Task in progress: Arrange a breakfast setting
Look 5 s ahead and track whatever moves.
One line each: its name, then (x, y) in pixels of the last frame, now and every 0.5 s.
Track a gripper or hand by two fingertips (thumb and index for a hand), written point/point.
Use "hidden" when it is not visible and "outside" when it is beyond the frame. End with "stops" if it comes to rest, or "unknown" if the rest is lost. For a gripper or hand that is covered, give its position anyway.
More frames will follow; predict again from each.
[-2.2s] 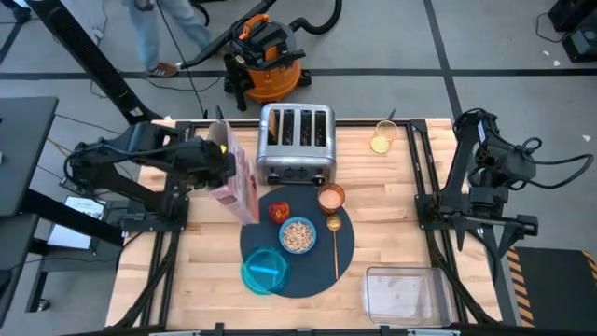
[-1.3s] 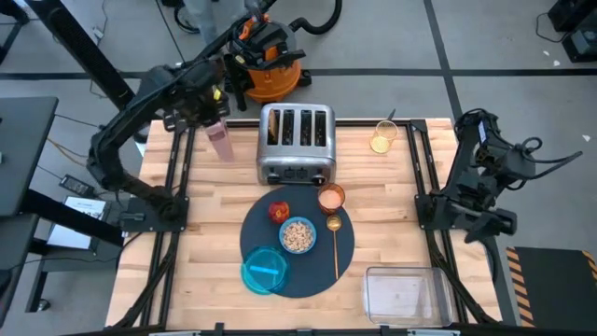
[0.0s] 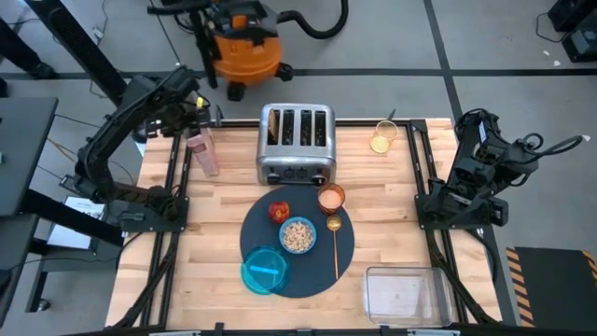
robot's left gripper: (183, 135)/(194, 133) (179, 129)/(191, 125) (216, 115)/(224, 116) (273, 195)/(277, 204) (280, 211)/(282, 220) (278, 211)/(280, 220) (278, 208)/(280, 215) (279, 209)/(280, 210) (271, 203)/(272, 204) stops
robot's right gripper: (449, 224)/(422, 212) (449, 224)/(422, 212) (446, 223)/(420, 208) (444, 223)/(419, 204) (433, 206)/(414, 186) stops

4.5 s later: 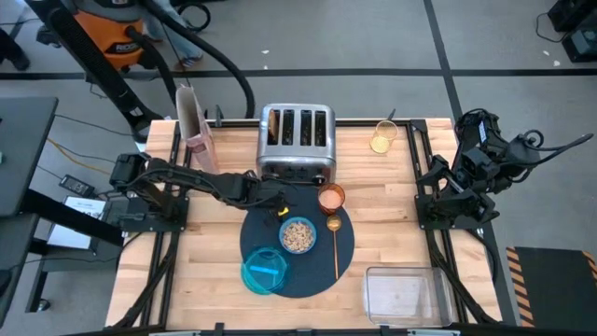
robot's left gripper: (269, 198)/(269, 199) (268, 199)/(269, 200) (268, 199)/(269, 201) (267, 194)/(272, 202) (270, 187)/(275, 195) (263, 148)/(280, 154) (259, 124)/(277, 125) (267, 121)/(283, 123) (269, 119)/(278, 120) (270, 120)/(271, 120) (270, 105)/(271, 105)

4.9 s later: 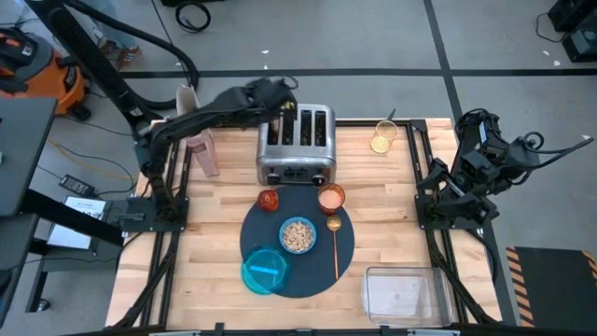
slice of toast: (274, 119) (274, 185) (274, 251) (259, 284) (265, 270) stops
robot's left gripper: (272, 109)/(273, 109) (263, 132)/(265, 133) (270, 242)/(271, 243) (259, 272)/(260, 273) (262, 259)/(263, 259) (262, 255)/(263, 255) (265, 256)/(266, 256) (263, 256)/(265, 256) (259, 256)/(264, 254) (248, 259)/(254, 259) (280, 241)/(282, 243)
robot's right gripper: (434, 209)/(414, 189) (440, 232)/(417, 209) (427, 275)/(405, 249) (404, 298)/(387, 266) (390, 317)/(374, 284) (391, 315)/(370, 284) (390, 312)/(368, 282) (394, 316)/(371, 286) (394, 316)/(371, 286) (394, 316)/(371, 286) (394, 287)/(376, 260)

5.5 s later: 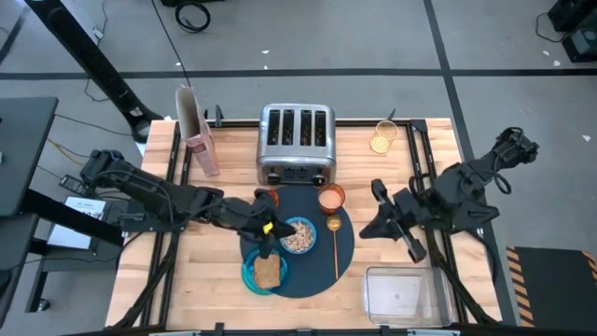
robot's left gripper: (295, 231)/(295, 233) (292, 204)/(293, 206) (261, 186)/(262, 188) (266, 172)/(266, 175) (251, 174)/(252, 177) (250, 192)/(250, 194) (237, 199)/(237, 201) (226, 198)/(226, 201) (232, 202)/(231, 204) stops
robot's right gripper: (359, 239)/(359, 239) (333, 197)/(332, 191) (340, 180)/(341, 175) (368, 175)/(368, 171) (382, 176)/(382, 171) (385, 173)/(385, 169) (383, 179)/(384, 175) (372, 189)/(372, 185) stops

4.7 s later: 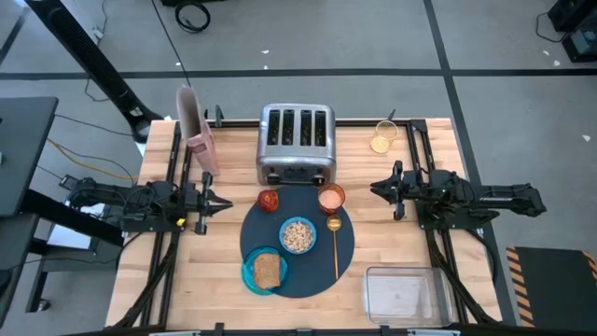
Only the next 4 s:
human hand: outside outside outside outside outside outside (7, 266)/(16, 273) (3, 279)/(14, 284) (2, 281)/(13, 286)
robot's left gripper: (233, 204)/(233, 206) (233, 204)/(233, 206) (233, 201)/(233, 203) (233, 193)/(233, 195) stops

